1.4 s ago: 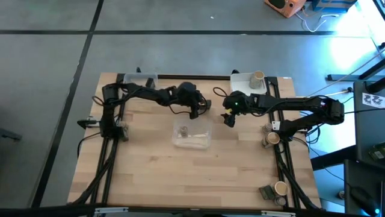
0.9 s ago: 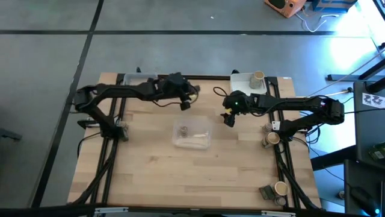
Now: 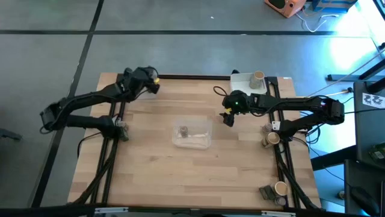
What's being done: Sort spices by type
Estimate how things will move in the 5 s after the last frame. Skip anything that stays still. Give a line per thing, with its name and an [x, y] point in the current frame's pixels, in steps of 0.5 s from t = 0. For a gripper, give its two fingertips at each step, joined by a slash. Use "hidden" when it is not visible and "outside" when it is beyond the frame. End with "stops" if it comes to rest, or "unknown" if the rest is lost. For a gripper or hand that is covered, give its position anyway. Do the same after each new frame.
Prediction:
robot's left gripper: [146, 72]/[150, 74] [135, 77]/[140, 78] [138, 82]/[143, 83] [143, 85]/[147, 86] [143, 86]/[148, 88] [140, 80]/[148, 82] [165, 85]/[169, 91] [179, 106]/[181, 114] [186, 115]/[187, 122] stops
robot's right gripper: [220, 113]/[223, 104] [219, 113]/[223, 104] [219, 113]/[223, 104] [219, 113]/[223, 104] [219, 113]/[223, 104] [219, 113]/[223, 104] [219, 113]/[223, 104] [223, 119]/[225, 109] [236, 135]/[237, 123] [254, 133]/[258, 122] [263, 132]/[269, 122]

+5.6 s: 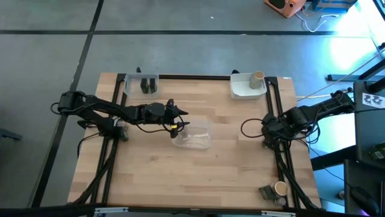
robot's right gripper: [269, 140]/[275, 131] [268, 140]/[275, 128] [271, 144]/[276, 129] [269, 145]/[273, 131] [267, 147]/[271, 133] [269, 149]/[272, 134] [270, 150]/[271, 134] [272, 147]/[272, 136] [264, 141]/[265, 130] [254, 123]/[256, 112] [255, 100]/[260, 90]

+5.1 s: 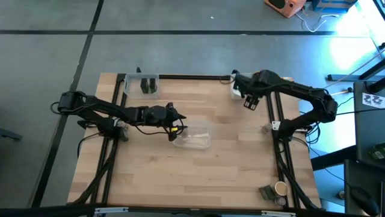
robot's left gripper: [186, 119]/[188, 126] [186, 118]/[188, 126] [187, 118]/[188, 126] [187, 118]/[188, 126] [187, 118]/[188, 126] [187, 118]/[188, 126] [187, 119]/[188, 127] [188, 119]/[189, 127] [187, 113]/[188, 125] [162, 118]/[167, 128] [135, 124]/[145, 131]
robot's right gripper: [254, 97]/[259, 87] [250, 85]/[257, 77] [249, 89]/[255, 82] [246, 89]/[252, 81] [245, 88]/[252, 79] [248, 83]/[256, 73] [241, 86]/[249, 75] [230, 104]/[235, 91] [232, 118]/[238, 106] [235, 112]/[243, 102] [233, 108]/[243, 99]

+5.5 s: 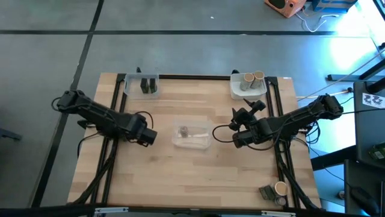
robot's left gripper: [127, 131]/[138, 137] [121, 133]/[131, 139] [121, 132]/[131, 138] [135, 132]/[144, 140] [143, 131]/[149, 141] [142, 127]/[142, 140] [143, 129]/[141, 140] [142, 132]/[142, 136] [144, 129]/[145, 133] [141, 106]/[144, 109] [134, 87]/[138, 89]

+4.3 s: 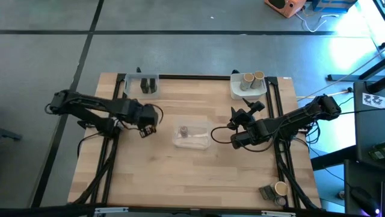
robot's left gripper: [144, 116]/[146, 120] [134, 91]/[138, 93] [130, 83]/[134, 85] [133, 82]/[137, 84] [134, 82]/[138, 84] [134, 86]/[138, 87] [133, 85]/[140, 88] [143, 81]/[149, 85] [151, 97]/[155, 104] [152, 100]/[156, 106] [138, 108]/[144, 116]

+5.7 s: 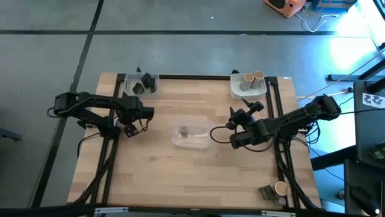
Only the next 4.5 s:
robot's left gripper: [121, 118]/[126, 128] [122, 119]/[126, 128] [119, 120]/[122, 129] [124, 119]/[126, 125] [131, 119]/[133, 124] [139, 121]/[141, 126] [140, 120]/[143, 127] [138, 118]/[143, 125] [141, 120]/[145, 127] [143, 122]/[146, 127]

